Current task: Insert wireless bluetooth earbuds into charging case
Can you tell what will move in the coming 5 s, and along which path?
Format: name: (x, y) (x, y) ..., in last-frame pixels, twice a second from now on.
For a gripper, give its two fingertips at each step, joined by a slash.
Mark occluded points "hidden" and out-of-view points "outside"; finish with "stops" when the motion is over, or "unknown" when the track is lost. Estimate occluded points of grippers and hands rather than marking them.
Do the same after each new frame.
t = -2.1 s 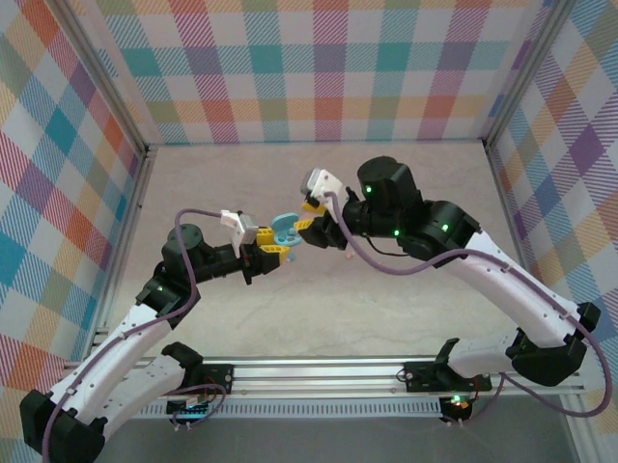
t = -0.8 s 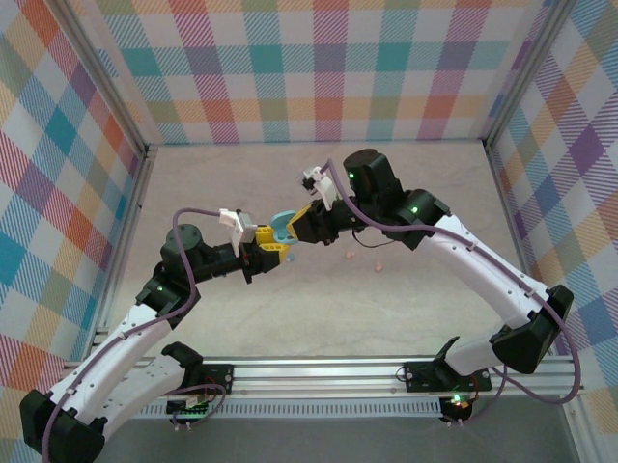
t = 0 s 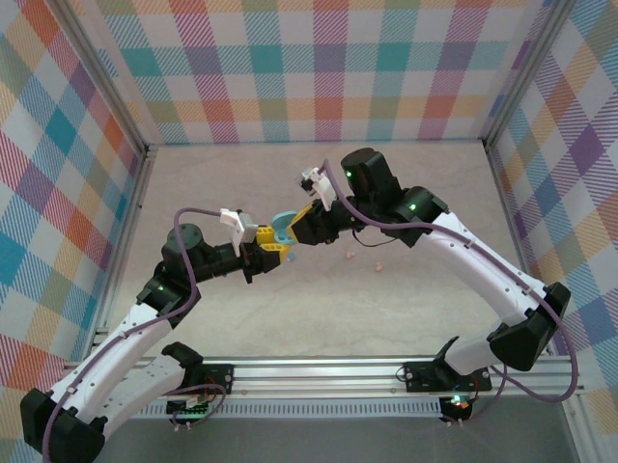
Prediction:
blue charging case: (286, 229) (286, 229) (287, 229) (286, 229) (285, 228) (281, 228) (271, 234) (259, 242) (253, 245) stops
blue earbud: hidden (293, 233) (293, 233) (293, 232) (292, 232) (289, 232) (279, 237) (267, 245) (261, 248) stops
robot's left gripper: (284, 234)/(289, 244) (284, 234)/(289, 244) (284, 234)/(289, 244) (284, 235)/(288, 245) (284, 235)/(289, 245) (277, 234)/(283, 244) (269, 244)/(276, 253) (256, 250)/(264, 258) (251, 253)/(259, 260) stops
robot's right gripper: (286, 228)/(291, 221) (289, 233)/(293, 227) (293, 227)/(299, 219) (290, 228)/(296, 219) (290, 228)/(296, 219) (318, 199)/(327, 194) (315, 219)/(324, 218) (300, 240)/(308, 241) (285, 245)/(294, 244) (285, 250)/(293, 249) (285, 253)/(294, 252)

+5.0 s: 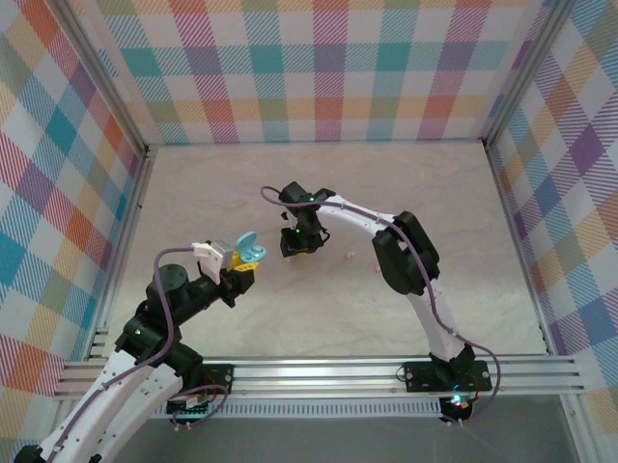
blue earbud: (291, 258) (291, 258) hidden hidden hidden (342, 260) (344, 255) (344, 256) (344, 262) stops
robot's right gripper: (285, 253)/(294, 252) (287, 255)/(294, 254) (296, 259)/(302, 257) (309, 251)/(314, 249) (317, 259)/(323, 256) (315, 265)/(321, 262) (320, 254)/(329, 250) (333, 250)/(342, 248) (323, 263)/(331, 261) (326, 248)/(335, 247) (337, 257)/(345, 257)

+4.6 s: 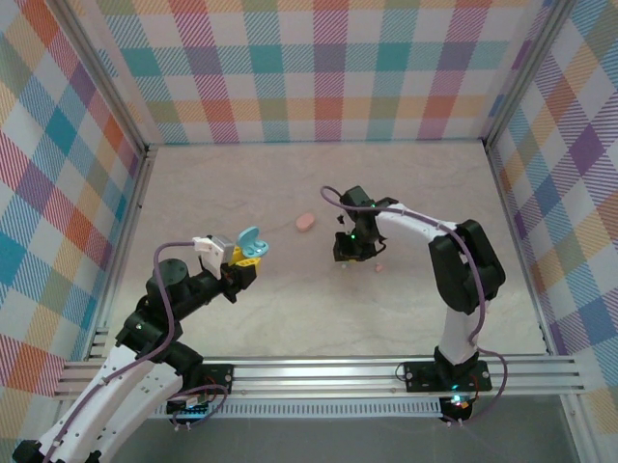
blue charging case: (252, 243) (254, 243) (254, 242) (254, 242) (255, 242) (255, 242) (256, 241) (259, 237) (265, 231) (272, 227) (278, 225)
blue earbud: (261, 246) (263, 246) (263, 245) (263, 245) (264, 245) (264, 245) (265, 244) (268, 240) (274, 233) hidden hidden
robot's left gripper: (250, 251)/(258, 258) (252, 251)/(260, 258) (252, 250)/(260, 257) (252, 250)/(260, 257) (253, 250)/(261, 257) (253, 250)/(261, 257) (253, 250)/(262, 257) (257, 245)/(265, 252) (263, 238)/(271, 246) (271, 231)/(278, 240) (276, 231)/(283, 240)
robot's right gripper: (336, 257)/(343, 257) (338, 257)/(345, 257) (337, 255)/(344, 255) (334, 258)/(341, 257) (332, 260)/(340, 260) (332, 262)/(339, 261) (333, 259)/(338, 258) (335, 228)/(341, 228) (325, 211)/(331, 210) (299, 214)/(305, 211) (274, 222)/(280, 218)

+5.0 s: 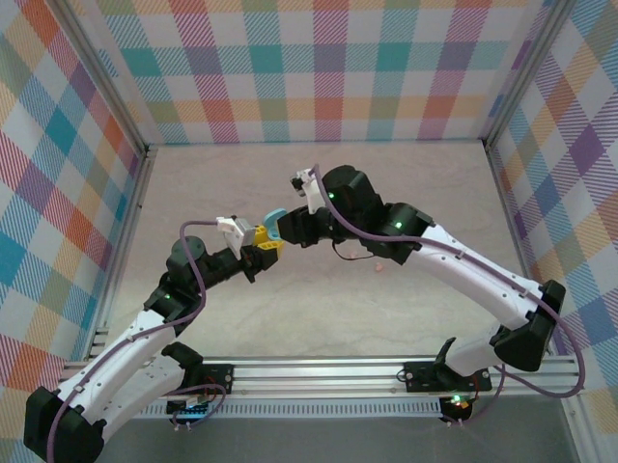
robot's right gripper: (274, 222)/(281, 218) (267, 225)/(274, 222) (266, 226)/(273, 223) (266, 225)/(274, 222) (268, 220)/(277, 216) (279, 194)/(291, 187) (286, 194)/(299, 190) (278, 203)/(289, 198) (274, 205)/(284, 201) (274, 211)/(284, 207) (279, 216)/(289, 212)

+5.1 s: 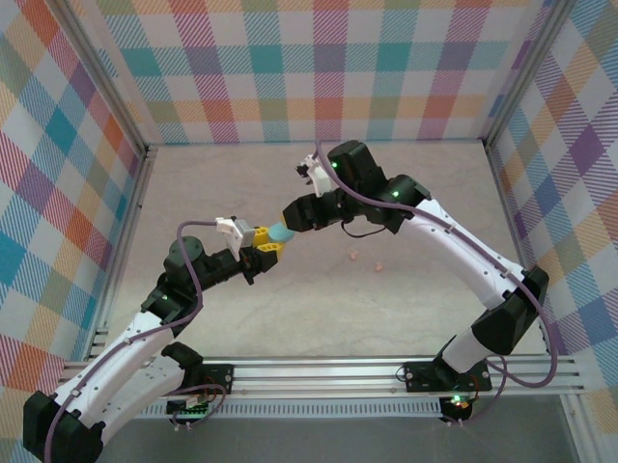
blue charging case: (282, 231) (283, 228) (285, 224) (286, 219) (281, 220) (272, 228) (263, 237) (255, 242) stops
robot's left gripper: (276, 233)/(283, 242) (276, 229)/(283, 238) (280, 223)/(286, 232) (284, 219)/(290, 228) (278, 216)/(289, 231) (229, 215)/(263, 230) (198, 250)/(235, 245) (198, 258)/(234, 252) (202, 258)/(238, 254) (235, 244)/(268, 247) (294, 218)/(314, 227)
robot's right gripper: (280, 217)/(290, 213) (298, 218)/(309, 219) (289, 213)/(298, 219) (286, 213)/(292, 220) (284, 214)/(287, 219) (278, 210)/(283, 213) (259, 227)/(264, 229) (248, 238)/(256, 239) (255, 238)/(269, 237) (291, 204)/(306, 205) (350, 218)/(365, 221)

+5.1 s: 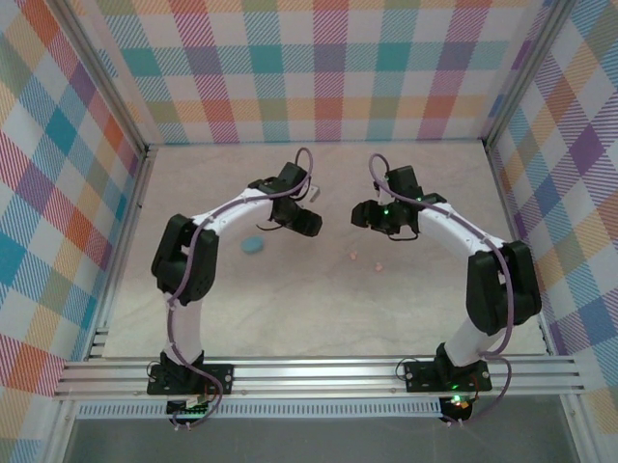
pink charging case: hidden hidden hidden (305, 222) (308, 223) (316, 222) (318, 222) hidden hidden (299, 218) (299, 218)
robot's left gripper: (298, 218)/(316, 228) (300, 215)/(316, 225) (300, 217)/(315, 226) (301, 210)/(318, 217) (291, 215)/(298, 216) (300, 227)/(307, 227) (284, 236)/(296, 237) (269, 237)/(282, 237) (266, 237)/(280, 237) (261, 236)/(276, 236) (250, 234)/(265, 233)
robot's right gripper: (353, 217)/(367, 221) (354, 214)/(368, 218) (352, 214)/(367, 217) (344, 220)/(357, 224) (330, 225)/(339, 228) (329, 224)/(338, 227) (319, 217)/(336, 213) (306, 220)/(325, 214) (303, 227)/(318, 219) (303, 226)/(316, 219) (285, 212)/(302, 203)

